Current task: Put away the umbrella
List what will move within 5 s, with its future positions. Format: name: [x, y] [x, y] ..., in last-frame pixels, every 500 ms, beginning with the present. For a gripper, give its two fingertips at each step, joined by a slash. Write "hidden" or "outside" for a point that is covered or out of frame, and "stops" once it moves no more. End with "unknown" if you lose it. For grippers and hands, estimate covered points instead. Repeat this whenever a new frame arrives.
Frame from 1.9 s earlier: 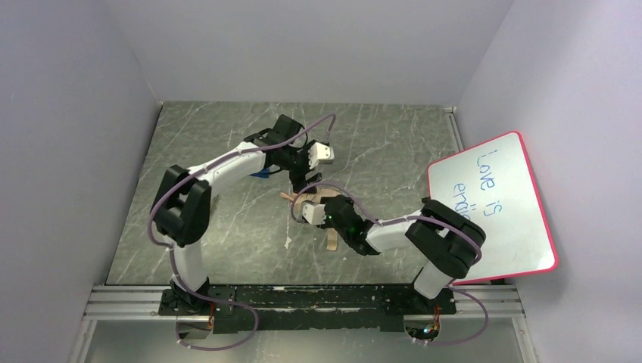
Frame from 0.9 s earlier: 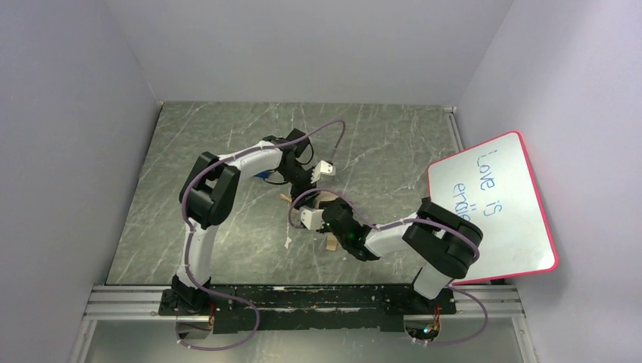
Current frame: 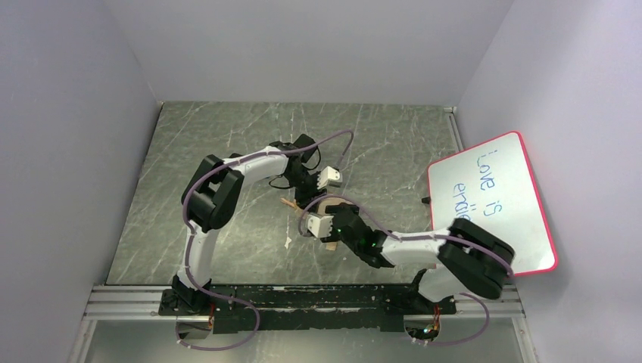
robot's left gripper: [315, 207]/[315, 214] [315, 206]/[315, 214] [313, 205]/[314, 215] [313, 199]/[313, 209] [313, 199]/[313, 209] [312, 200]/[312, 209] [312, 201]/[312, 209] [312, 201]/[312, 209] [311, 199]/[312, 217] [297, 205]/[304, 220] [269, 156]/[284, 171]
robot's right gripper: [337, 219]/[341, 203] [339, 200]/[355, 186] [362, 178]/[382, 176] [383, 146]/[401, 150] [344, 141]/[362, 137] [330, 177]/[340, 163] [336, 202]/[341, 185] [336, 207]/[338, 198] [336, 205]/[338, 200] [336, 207]/[338, 201] [335, 213]/[336, 206]

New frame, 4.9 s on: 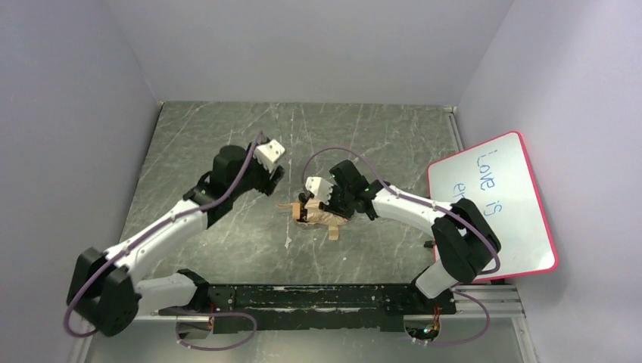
robot's left gripper: [267, 161]/[282, 175] [302, 162]/[308, 178] [313, 195]/[314, 210] [315, 187]/[315, 201] [314, 199]/[315, 212] [314, 208]/[314, 222] [314, 209]/[315, 221] [314, 211]/[315, 224] stops

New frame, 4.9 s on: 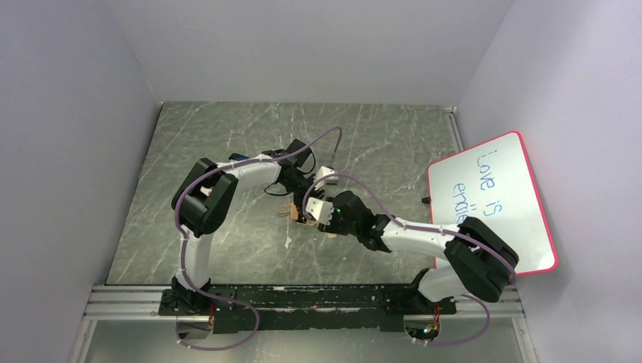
robot's right gripper: [333, 221]/[337, 206] [334, 214]/[347, 197] [348, 213]/[360, 216] [342, 230]/[350, 235] [338, 238]/[345, 244] [336, 233]/[341, 238] [334, 231]/[337, 235] [330, 227]/[333, 232] [336, 232]/[336, 233] [341, 234]/[341, 234] [338, 227]/[338, 227]

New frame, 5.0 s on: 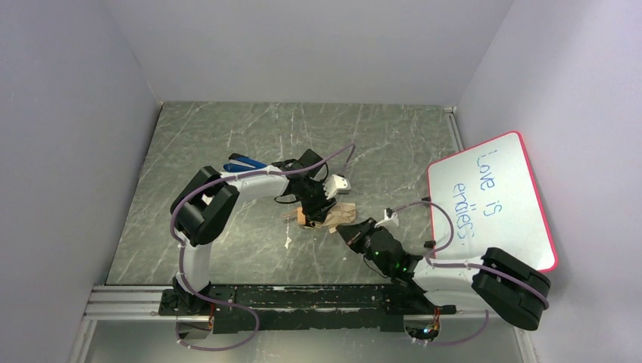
robot's right gripper: [338, 226]/[338, 226] [340, 218]/[340, 218] [347, 216]/[347, 216] [348, 208]/[348, 208] [343, 201]/[343, 202] [341, 201]/[341, 201] [338, 199]/[339, 200] [335, 198]/[336, 200] [334, 196]/[335, 198] [347, 206]/[349, 208] [360, 213]/[361, 214]

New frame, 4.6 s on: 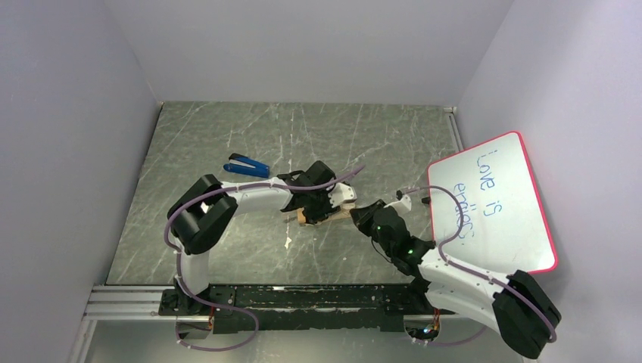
robot's left gripper: [317, 211]/[320, 222] [319, 210]/[320, 221] [319, 209]/[320, 220] [319, 209]/[320, 220] [319, 209]/[320, 220] [319, 209]/[320, 220] [319, 209]/[320, 220] [319, 206]/[320, 219] [302, 198]/[307, 225] [280, 187]/[298, 208] [279, 211]/[279, 211]
robot's right gripper: [352, 209]/[354, 211] [363, 206]/[364, 207] [349, 197]/[349, 197] [341, 201]/[341, 201] [334, 201]/[334, 201] [332, 199]/[333, 199] [336, 198]/[336, 198] [355, 187]/[355, 187] [362, 198]/[362, 198] stops

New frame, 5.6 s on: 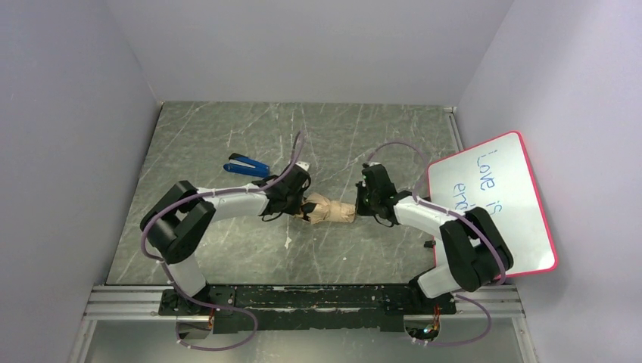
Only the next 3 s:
robot's left gripper: [297, 208]/[297, 208] [292, 198]/[301, 201] [250, 167]/[272, 170] [199, 176]/[231, 175] [163, 179]/[197, 167] [166, 186]/[199, 173] [167, 188]/[200, 175]
robot's right gripper: [354, 209]/[354, 209] [362, 199]/[363, 199] [370, 178]/[391, 180] [386, 176]/[417, 181] [407, 166]/[440, 174] stops

